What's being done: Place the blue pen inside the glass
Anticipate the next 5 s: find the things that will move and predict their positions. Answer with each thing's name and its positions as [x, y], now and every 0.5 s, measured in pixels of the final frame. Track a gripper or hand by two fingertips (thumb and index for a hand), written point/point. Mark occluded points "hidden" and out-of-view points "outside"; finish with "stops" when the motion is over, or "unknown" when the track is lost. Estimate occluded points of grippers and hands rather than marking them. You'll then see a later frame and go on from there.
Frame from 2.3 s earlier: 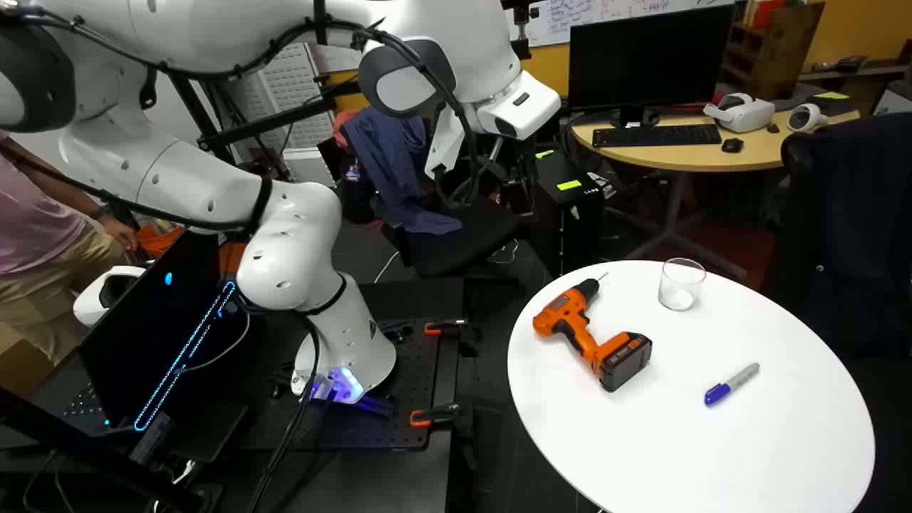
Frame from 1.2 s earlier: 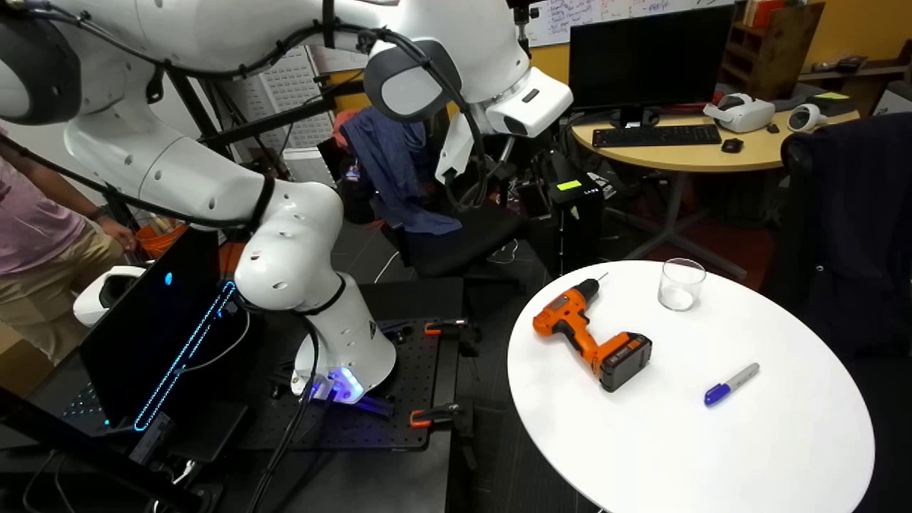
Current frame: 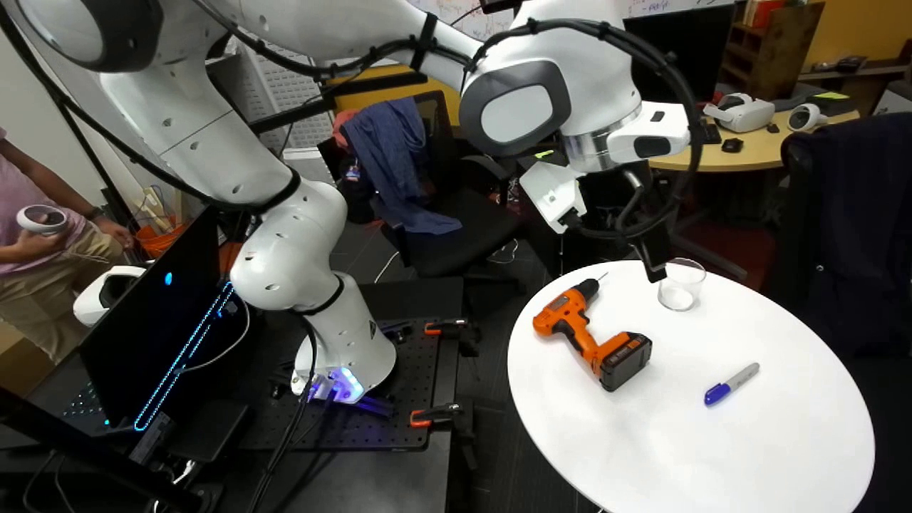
human hand on the left: [43, 222]/[67, 237] [61, 235]/[82, 250] [78, 248]/[98, 264] [49, 229]/[67, 245] [5, 201]/[24, 217] [10, 208]/[33, 222] [29, 222]/[57, 233] [46, 228]/[73, 241] [55, 232]/[79, 246] [62, 236]/[83, 250] [69, 239]/[87, 254]
gripper: [658, 277]/[626, 245] [683, 293]/[644, 264] [706, 315]/[665, 283] [727, 356]/[683, 319] [726, 358]/[682, 322] [722, 359]/[678, 323] [730, 357]/[683, 324] [744, 373]/[696, 338] [750, 386]/[703, 351] [748, 396]/[702, 359] [750, 400]/[704, 364]

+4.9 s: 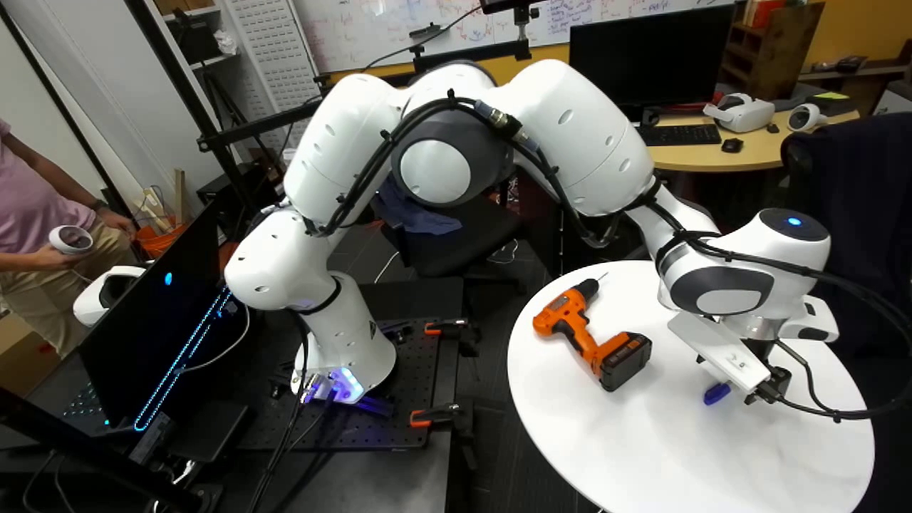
gray pen with blue cap: [731, 383] [731, 383] [731, 383] [734, 380] [749, 358] [758, 329] [746, 304] [727, 282] [708, 264] [691, 263] [675, 265]
human hand on the left: [68, 239]/[87, 254] [71, 239]/[90, 254] [71, 238]/[90, 253] [59, 222]/[81, 237] [44, 199]/[70, 213] [45, 175]/[72, 190] [50, 160]/[76, 176] [54, 150]/[80, 166] [57, 142]/[83, 158] [58, 141]/[84, 157] [65, 141]/[89, 158]
gripper: [750, 400]/[704, 363] [746, 402]/[705, 368] [737, 400]/[711, 379] [735, 394]/[723, 384] [751, 372]/[738, 363] [763, 342]/[750, 335] [757, 305]/[743, 301] [733, 281]/[721, 278] [710, 271]/[698, 269] [694, 270]/[682, 268] [679, 272]/[668, 270]

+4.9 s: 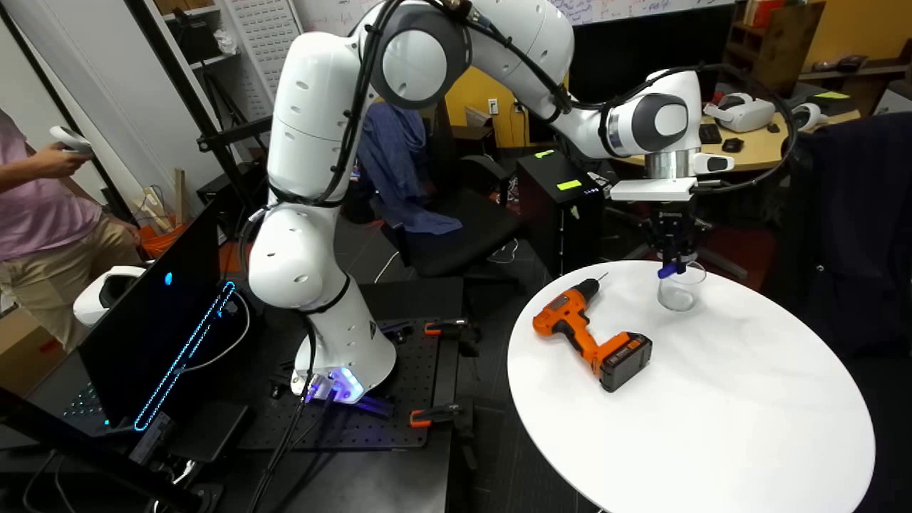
human hand on the left: [64, 141]/[88, 158] [73, 141]/[97, 158] [81, 142]/[104, 159] [87, 144]/[110, 161] [93, 146]/[115, 163] [99, 147]/[121, 163] [104, 145]/[125, 160] [109, 144]/[128, 158] [111, 144]/[131, 158] [106, 142]/[127, 156] [86, 141]/[111, 156]
gripper: [681, 272]/[669, 270] [668, 272]/[657, 270] [663, 274]/[651, 272] [669, 274]/[657, 273] [680, 277]/[668, 277] [683, 280]/[671, 280] [686, 279]/[673, 279] [686, 274]/[674, 275] [693, 271]/[667, 274] [704, 262]/[657, 266] [716, 255]/[668, 261]

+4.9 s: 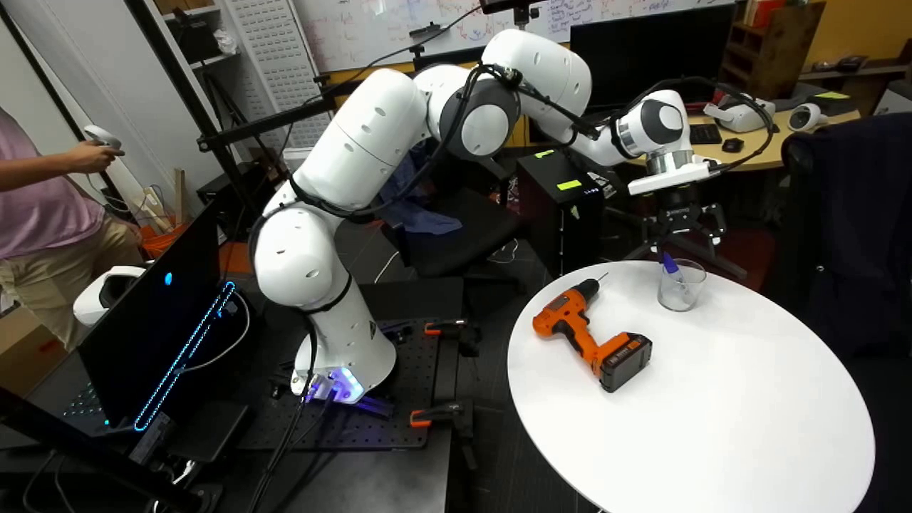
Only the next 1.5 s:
human hand on the left: [97, 140]/[121, 154] [55, 144]/[82, 161] [9, 168]/[34, 183] outside
gripper: [712, 257]/[664, 263] [739, 246]/[686, 252] [773, 259]/[716, 256] [799, 307]/[743, 285]

